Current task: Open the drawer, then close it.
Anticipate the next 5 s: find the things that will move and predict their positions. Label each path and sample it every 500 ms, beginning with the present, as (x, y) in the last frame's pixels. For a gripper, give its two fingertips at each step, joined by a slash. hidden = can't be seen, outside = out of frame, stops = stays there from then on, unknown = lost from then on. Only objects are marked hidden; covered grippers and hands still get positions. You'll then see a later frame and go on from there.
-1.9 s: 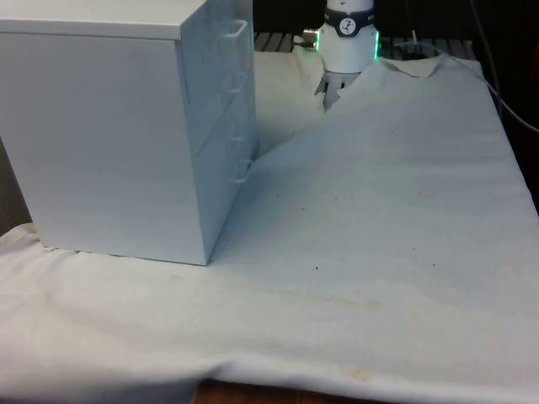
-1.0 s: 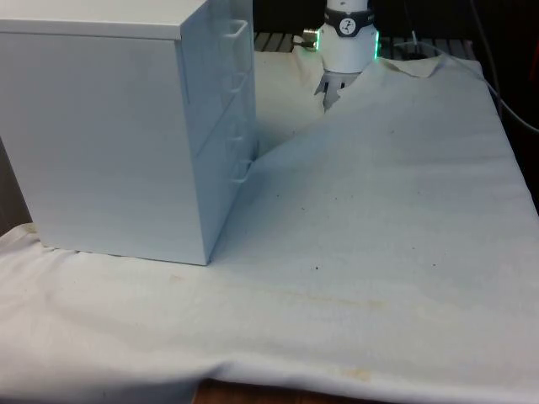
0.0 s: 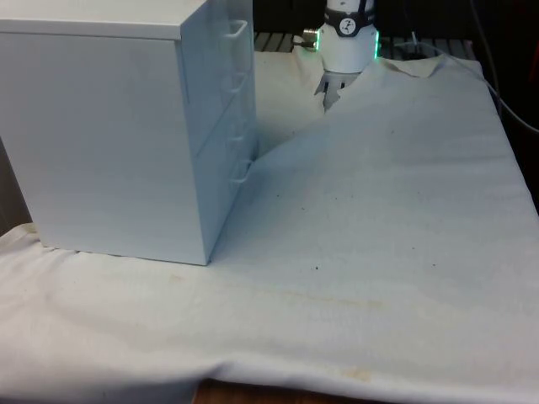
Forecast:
white drawer: (136, 28) (136, 28) (136, 28) (136, 28) (136, 28) (136, 28) (136, 28) (136, 28) (154, 30) (168, 30) (196, 32)
black robot gripper: (296, 0)/(360, 16) (279, 2)/(344, 24) (257, 9)/(321, 36) (236, 18)/(300, 45) (230, 22)/(293, 50) (229, 25)/(292, 53) (229, 25)/(292, 55) (235, 32)/(286, 57) (253, 42)/(262, 51) (267, 40)/(275, 49) (294, 43)/(303, 51)

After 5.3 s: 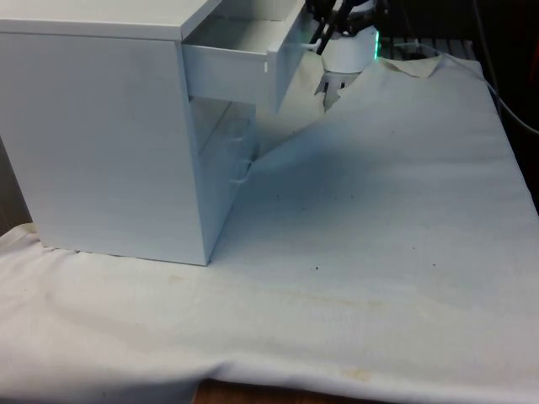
white drawer: (213, 34) (237, 36) (257, 40) (262, 52) (260, 60) stops
black robot gripper: (311, 45)/(319, 53) (334, 49)/(341, 58) (352, 52)/(360, 61) (356, 51)/(377, 65) (352, 42)/(399, 69) (360, 48)/(418, 83) (371, 69)/(428, 102) (371, 88)/(428, 118) (371, 88)/(428, 118) (381, 104)/(408, 118) (369, 109)/(374, 112)

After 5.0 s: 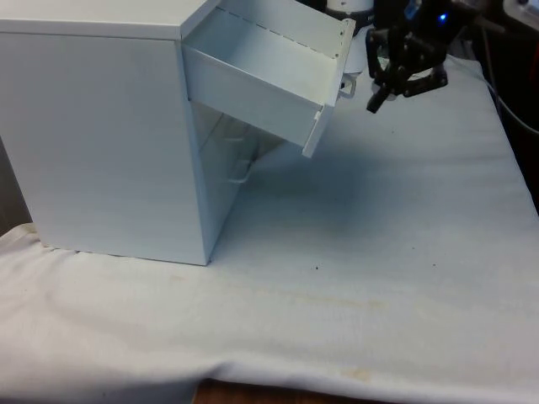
white drawer: (260, 60) (258, 56) (247, 46) (232, 39) (216, 36) (199, 33) (172, 29) (153, 28) (142, 28) stops
black robot gripper: (369, 109)/(374, 112) (348, 100)/(353, 104) (343, 82)/(348, 86) (332, 71)/(337, 75) (316, 68)/(321, 72) (300, 61)/(305, 65) (275, 50)/(281, 54) (256, 46)/(262, 50) (245, 45)/(250, 50) (246, 50)/(251, 54) (243, 52)/(249, 57)

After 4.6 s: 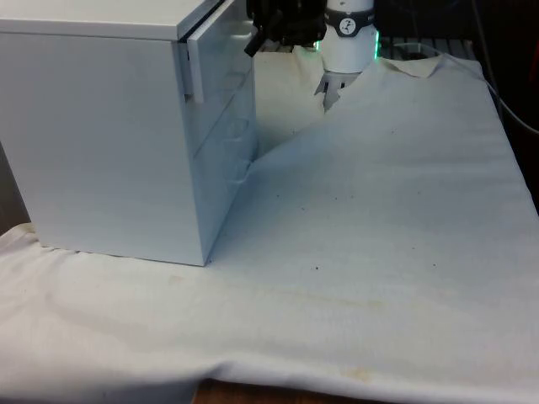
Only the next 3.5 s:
white drawer: (144, 29) (140, 29) (134, 28) stops
black robot gripper: (246, 51)/(252, 56) (242, 53)/(248, 57) (239, 50)/(245, 55) (259, 51)/(265, 55) (287, 59)/(292, 63) (304, 63)/(318, 70) (306, 60)/(340, 76) (308, 57)/(357, 81)

